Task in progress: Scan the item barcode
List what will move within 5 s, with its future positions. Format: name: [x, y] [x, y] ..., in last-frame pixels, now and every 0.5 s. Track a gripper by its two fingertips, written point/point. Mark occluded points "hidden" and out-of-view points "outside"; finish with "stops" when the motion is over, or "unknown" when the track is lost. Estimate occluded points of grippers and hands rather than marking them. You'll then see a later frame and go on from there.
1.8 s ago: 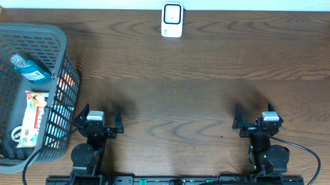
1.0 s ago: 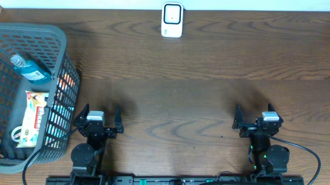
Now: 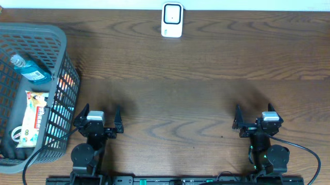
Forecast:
robot's left gripper: [90, 104]/[118, 106] [90, 104]/[118, 106] [90, 104]/[118, 106] [90, 104]/[118, 106] [90, 104]/[118, 106] [90, 104]/[118, 106] [90, 104]/[118, 107] [90, 104]/[118, 106] [89, 102]/[117, 104] [96, 93]/[124, 98] [110, 93]/[135, 102]

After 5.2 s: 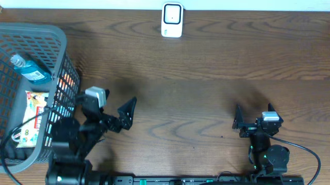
robot's left gripper: [110, 89]/[135, 97] [112, 80]/[136, 85] [112, 81]/[137, 86] [112, 82]/[137, 87] [110, 77]/[135, 81] [96, 58]/[122, 57] [26, 51]/[51, 31] [32, 112]/[43, 85] [51, 134]/[61, 109] [55, 138]/[63, 114] [58, 132]/[60, 125]

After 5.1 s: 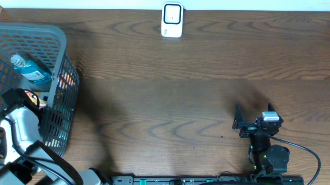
teal wipes packet: [58, 121] [59, 122] [59, 122] [59, 122] [59, 122] [56, 116] [51, 104] [51, 104] [51, 104] [51, 104] [47, 98]
robot's left gripper: [57, 130]/[59, 126] [41, 118]/[42, 117] [38, 129]/[53, 106] [54, 134]/[66, 112] [61, 123]/[61, 122] [48, 112]/[48, 110] [15, 98]/[18, 91] [18, 116]/[28, 88] [43, 117]/[53, 94] [50, 112]/[63, 90] [58, 111]/[65, 101]

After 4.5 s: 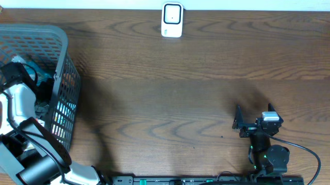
teal wipes packet: [51, 104] [47, 98] [44, 92] [25, 66] [125, 75] [150, 95] stops
robot's left gripper: [50, 112]/[63, 90] [58, 111]/[65, 101] [44, 96]/[49, 89] [26, 72]/[31, 64] [123, 76]/[130, 73] [147, 95]/[154, 94] [147, 97]/[154, 95] [139, 98]/[161, 93] [94, 53]/[126, 45] [2, 109]/[23, 80] [17, 127]/[35, 104]

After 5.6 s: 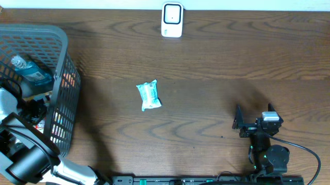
pale yellow snack bag: [40, 119] [27, 109] [15, 99] [19, 82] [33, 60] [56, 46] [116, 65] [175, 84] stops
robot's left gripper: [33, 132]/[47, 118] [33, 118]/[34, 117] outside outside outside [71, 45]/[72, 45] [144, 62]/[145, 62] [168, 82]/[169, 82] [162, 85]/[178, 83] [129, 48]/[160, 47] [6, 72]/[36, 47]

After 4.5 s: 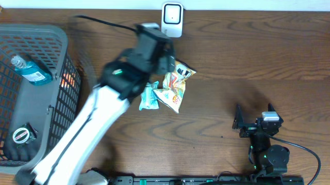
small dark green box with round white label: [24, 135] hidden hidden [24, 135] [24, 135] [24, 135] [24, 135] [26, 133] [28, 132] [20, 127] hidden
robot's left gripper: [136, 51]/[165, 50] [10, 69]/[41, 45] [7, 101]/[23, 72] [7, 130]/[22, 104] [10, 144]/[31, 121] outside/[21, 119] [4, 145]/[25, 124] [18, 138]/[34, 121] [21, 134]/[32, 122] outside/[7, 109] outside/[5, 75]

